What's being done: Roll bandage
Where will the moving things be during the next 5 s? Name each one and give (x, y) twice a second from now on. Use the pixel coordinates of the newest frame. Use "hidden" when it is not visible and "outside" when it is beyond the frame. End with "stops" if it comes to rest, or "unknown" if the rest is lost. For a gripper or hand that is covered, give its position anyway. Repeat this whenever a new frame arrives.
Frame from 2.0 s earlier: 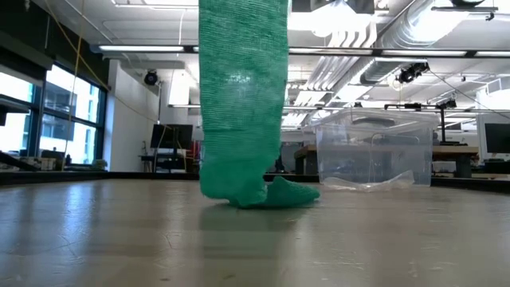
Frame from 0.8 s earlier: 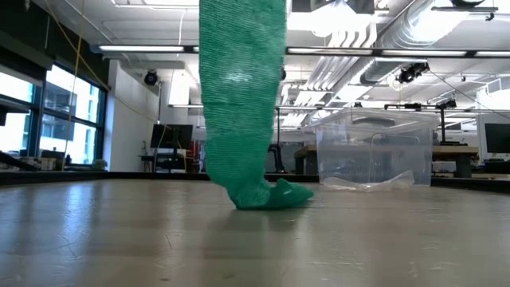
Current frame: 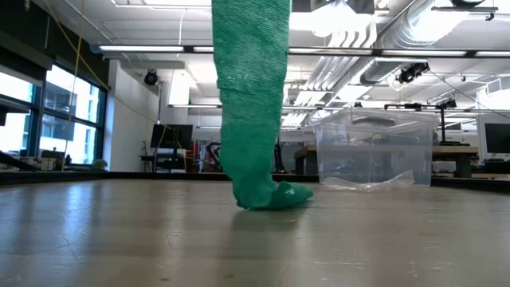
green bandage: (252, 99) (235, 102) (251, 103) (266, 106) (243, 101) (240, 102) (254, 104) (248, 103) (227, 109) stops

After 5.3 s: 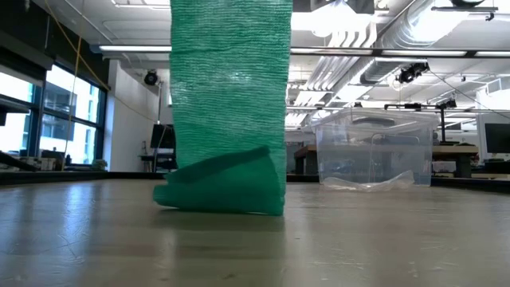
green bandage: (229, 108) (231, 108) (233, 108) (233, 108) (223, 111) (227, 101) (241, 84) (254, 85) (251, 96) (247, 108) (225, 107)

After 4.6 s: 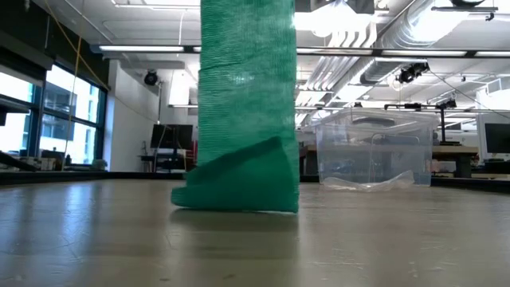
green bandage: (246, 110) (220, 106) (199, 105) (207, 105) (223, 104) (222, 103) (217, 103) (217, 103) (213, 107) (230, 92) (228, 94)

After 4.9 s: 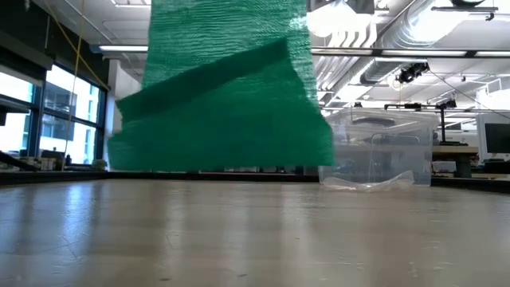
green bandage: (226, 92) (237, 105) (221, 103) (207, 116) (226, 118) (218, 118) (210, 117) (212, 110) (214, 110) stops

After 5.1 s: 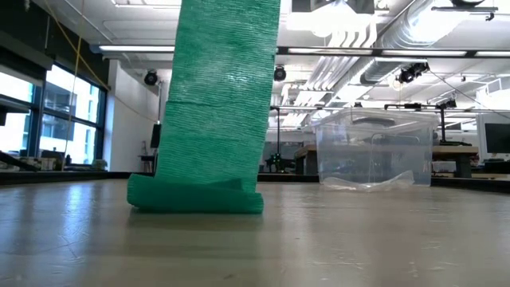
green bandage: (217, 110) (219, 109) (220, 110) (225, 110) (230, 111) (233, 111) (231, 109) (248, 98) (309, 82) (325, 85) (326, 92)

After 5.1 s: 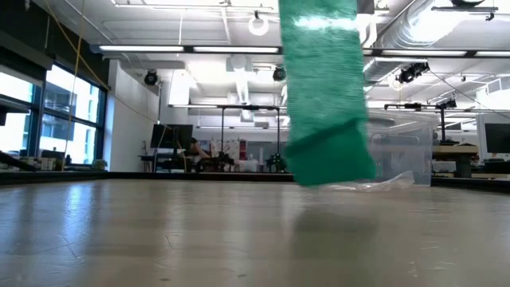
green bandage: (326, 94) (309, 109) (293, 124) (279, 118) (287, 100) (307, 101) (300, 97) (284, 107) (277, 103) stops

